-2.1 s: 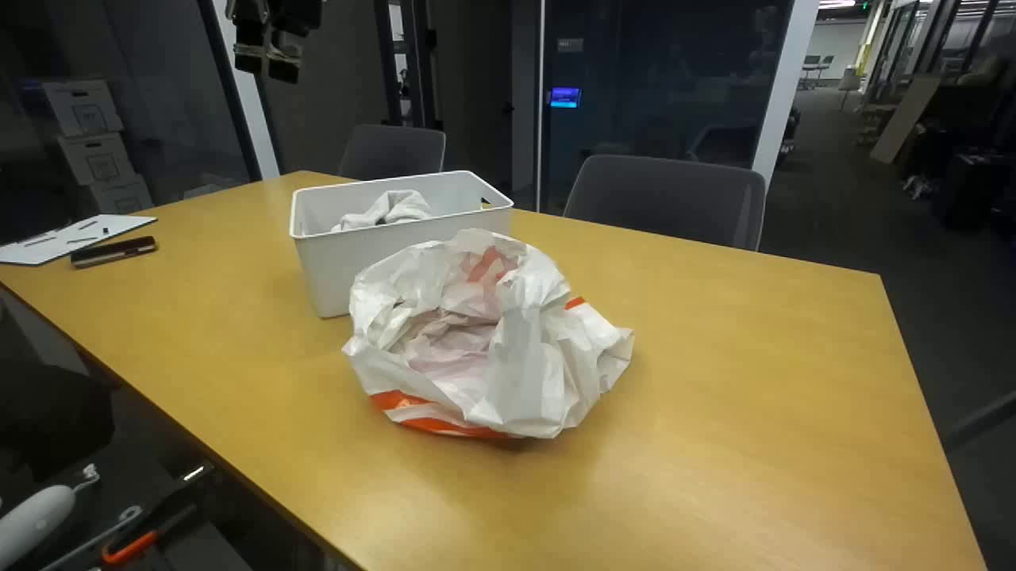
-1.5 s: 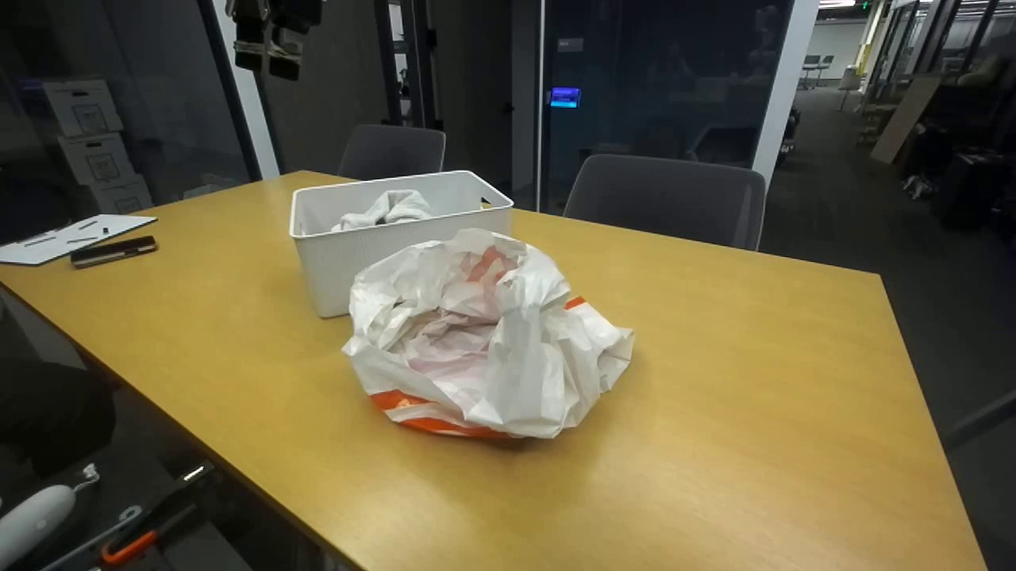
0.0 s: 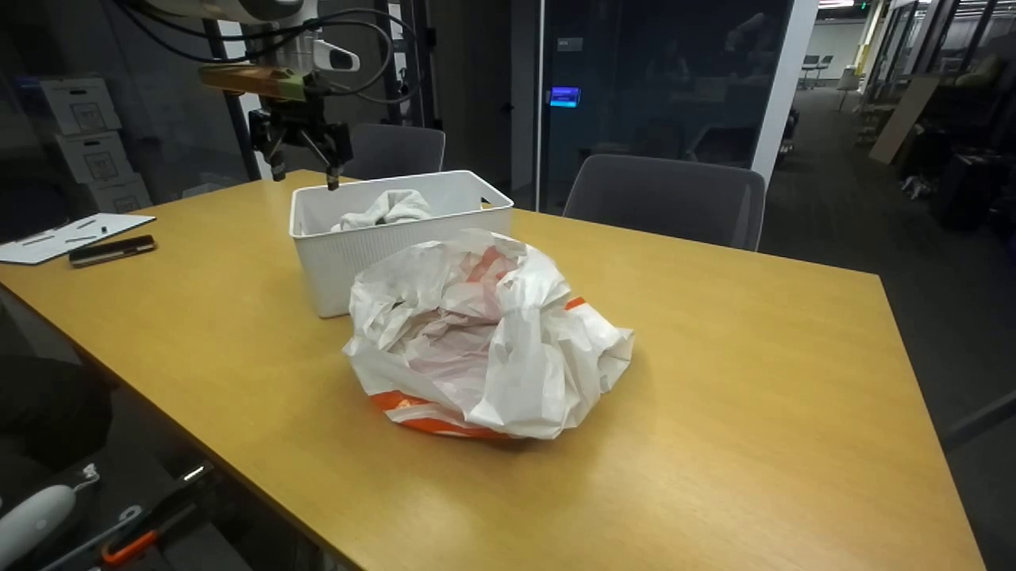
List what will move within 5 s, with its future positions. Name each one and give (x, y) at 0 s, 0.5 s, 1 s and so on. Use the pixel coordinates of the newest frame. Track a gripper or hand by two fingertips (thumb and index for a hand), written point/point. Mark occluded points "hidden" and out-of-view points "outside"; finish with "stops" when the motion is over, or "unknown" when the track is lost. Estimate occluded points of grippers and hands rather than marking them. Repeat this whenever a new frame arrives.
white towel: (386, 222) (386, 222) (386, 222) (386, 222) (386, 222) (383, 220) (390, 184) (400, 131) (411, 78) (359, 59) (297, 100)
human hand: outside outside (78, 205)/(78, 220) (72, 240)/(69, 255) (37, 239)/(40, 256) (23, 240)/(25, 258) outside outside outside outside outside
gripper: (335, 189)/(284, 182) (336, 206)/(288, 200) (371, 205)/(326, 207) (401, 194)/(358, 196) (385, 214)/(344, 213) (361, 209)/(346, 209) (361, 202)/(359, 202) (390, 105)/(387, 106) outside outside outside

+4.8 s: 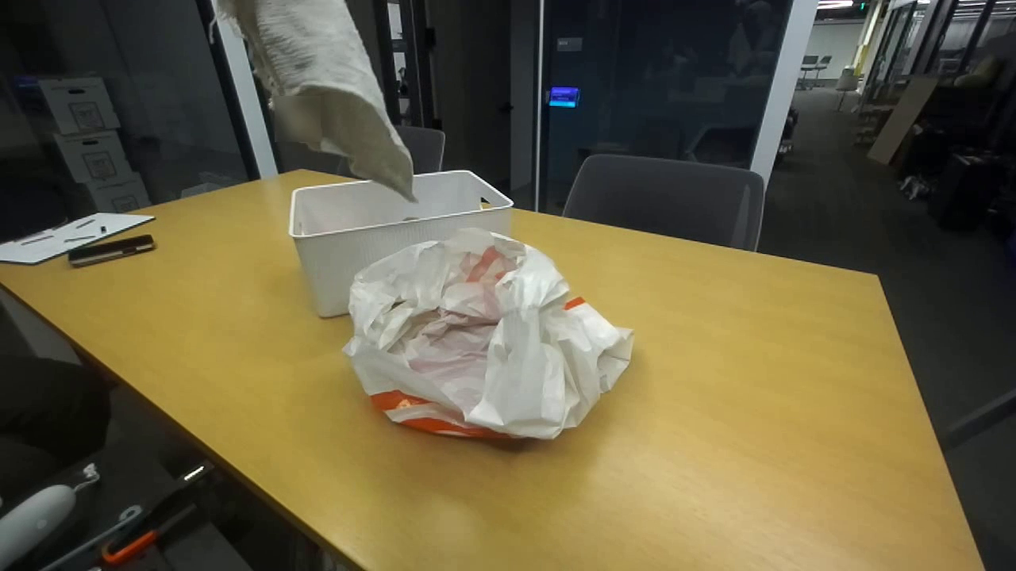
white towel: (316, 73) (270, 141) (221, 205) (178, 266) (221, 307) (251, 338) (251, 338) (242, 322) stops
gripper: outside outside (170, 73)/(167, 72) (172, 163)/(168, 161) (219, 253)/(216, 252) (281, 316)/(276, 316) (262, 299)/(259, 298) (219, 267)/(217, 264) (196, 286)/(183, 276) (201, 287)/(180, 271) (205, 321)/(156, 290)

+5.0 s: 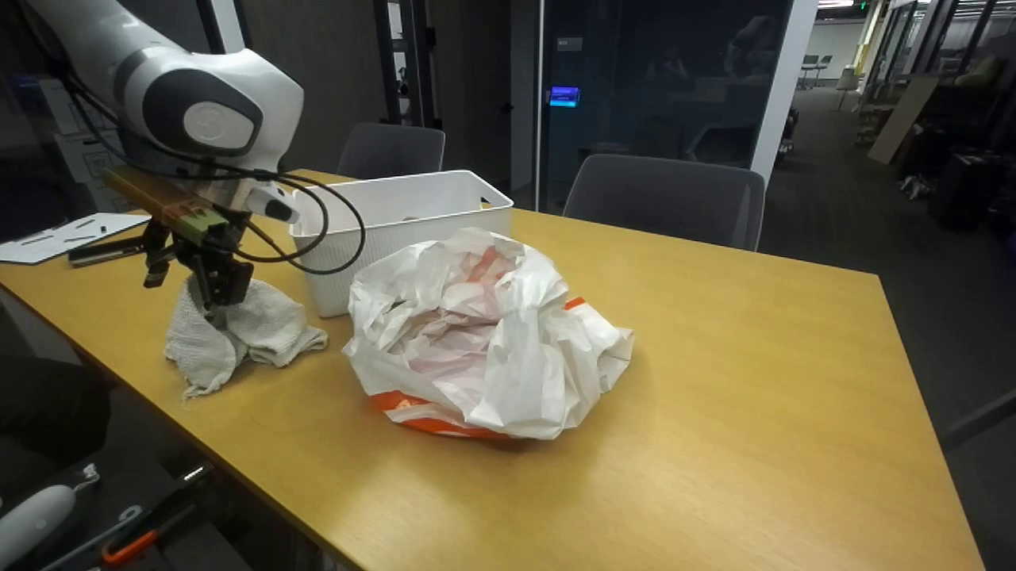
white towel: (238, 328) (235, 336) (235, 339) (254, 339) (276, 338) (282, 322) (316, 237) (364, 185) (400, 223) (415, 294) (437, 318)
gripper: (205, 321)/(156, 290) (212, 346)/(166, 315) (225, 367)/(172, 349) (222, 358)/(197, 351) (258, 360)/(258, 360) (277, 343)/(275, 342) (278, 234)/(277, 233) (360, 173)/(358, 173) (377, 227)/(376, 226) (399, 304)/(398, 303) (428, 319)/(427, 318)

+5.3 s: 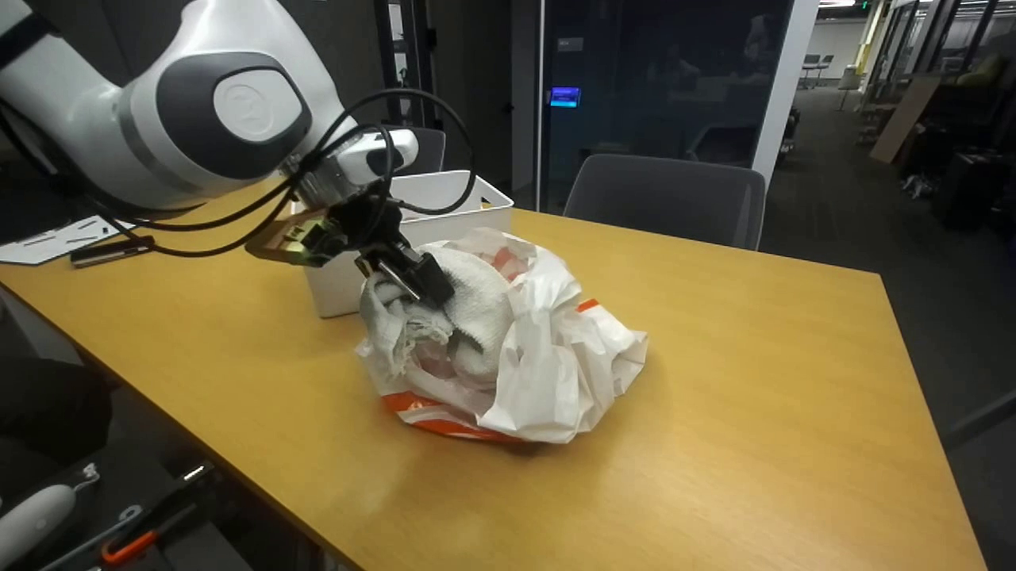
white towel: (441, 317) (446, 314) (459, 328) stops
gripper: (427, 317)/(426, 316) (433, 315)/(431, 315) (462, 327)/(453, 328) (467, 317)/(432, 321) (452, 287)/(410, 298) (420, 256)/(379, 268) (363, 238)/(318, 239) (323, 217)/(276, 209) (318, 227)/(271, 214) (340, 199)/(293, 189) (380, 216)/(333, 211)

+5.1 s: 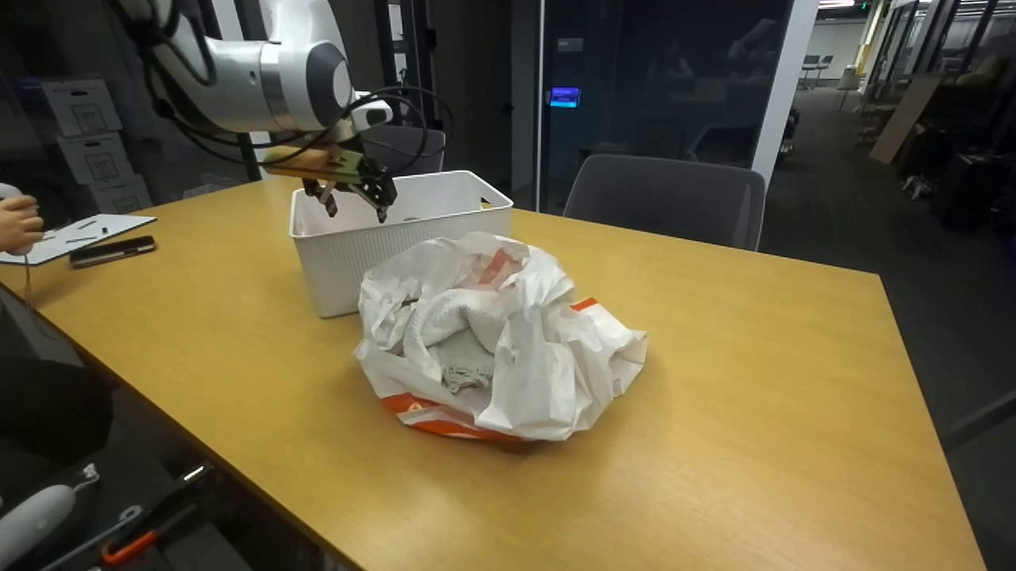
brown plush animal: (408, 243) (408, 243) (408, 243) (408, 243) (409, 240) (413, 215) (417, 145) (426, 56) (374, 107) (344, 177) (415, 269)
human hand: (32, 198)/(40, 213) (34, 190)/(46, 202) (24, 223)/(37, 234) (17, 235)/(28, 249) (2, 227)/(5, 241) outside outside outside outside outside outside
gripper: (383, 220)/(337, 215) (411, 226)/(369, 231) (429, 214)/(389, 225) (434, 240)/(396, 252) (423, 241)/(407, 246) (416, 214)/(410, 216) (417, 137)/(412, 140) (435, 44)/(431, 51) (383, 79)/(379, 86) (354, 159)/(350, 163) (448, 269)/(443, 270)

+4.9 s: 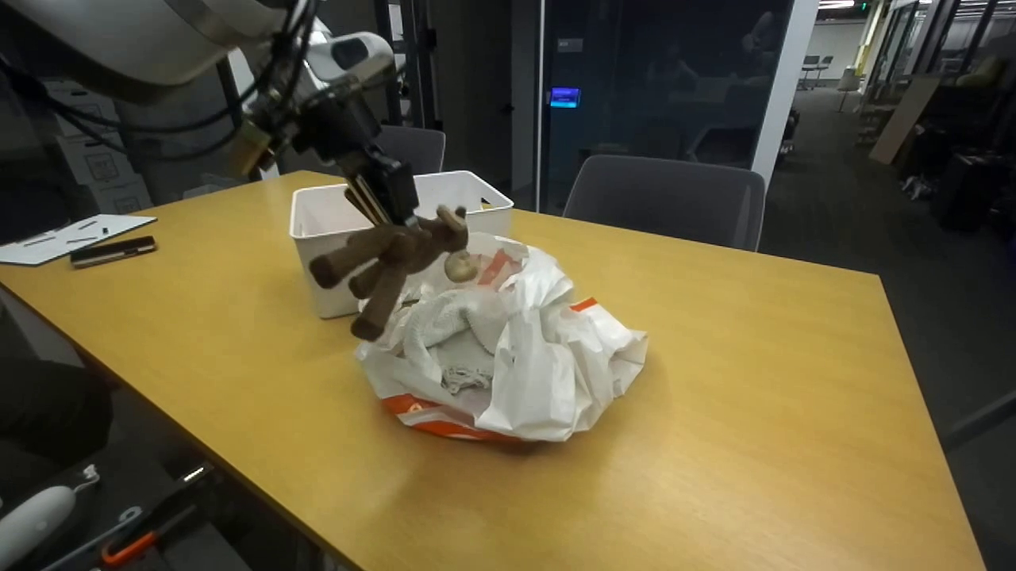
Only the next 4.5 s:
brown plush animal: (395, 260) (468, 294) (469, 308) (464, 320) stops
gripper: (421, 245)/(416, 247) (491, 282)/(484, 282) (487, 320)/(481, 319) (494, 305)/(470, 303) (468, 234)/(426, 241) (404, 154)/(361, 160) (359, 215)/(317, 206) (361, 238)/(317, 230) (372, 234)/(327, 231) (383, 222)/(340, 214)

